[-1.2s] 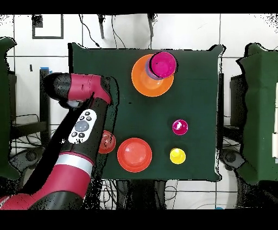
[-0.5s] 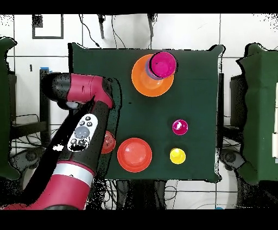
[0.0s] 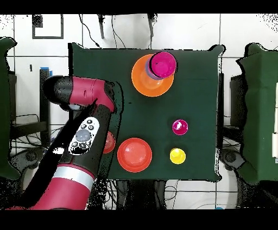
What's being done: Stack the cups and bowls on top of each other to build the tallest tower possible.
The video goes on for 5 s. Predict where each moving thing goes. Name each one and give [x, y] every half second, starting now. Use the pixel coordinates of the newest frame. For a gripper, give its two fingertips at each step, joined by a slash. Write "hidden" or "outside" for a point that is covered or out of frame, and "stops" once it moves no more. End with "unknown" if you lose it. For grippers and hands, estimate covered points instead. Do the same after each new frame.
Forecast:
gripper: [94, 98]/[101, 101] [95, 95]/[103, 98] [95, 101]/[102, 104] [93, 107]/[100, 110] [92, 110]/[99, 113] [95, 109]/[101, 111] [96, 102]/[96, 102] [96, 101]/[96, 101] [99, 95]/[99, 95] [101, 88]/[101, 88] [94, 87]/[94, 87]

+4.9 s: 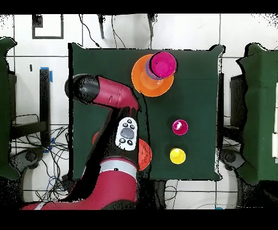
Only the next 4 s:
green cup: hidden hidden [93, 80] [100, 83] [98, 84] [101, 80] [107, 76] [113, 77] [116, 80]
gripper: [96, 87]/[96, 87] [92, 87]/[92, 87] [105, 83]/[105, 83] [109, 87]/[109, 87] [106, 88]/[106, 88] [109, 83]/[109, 83] [116, 80]/[116, 80] [119, 84]/[119, 84] [121, 85]/[121, 85]

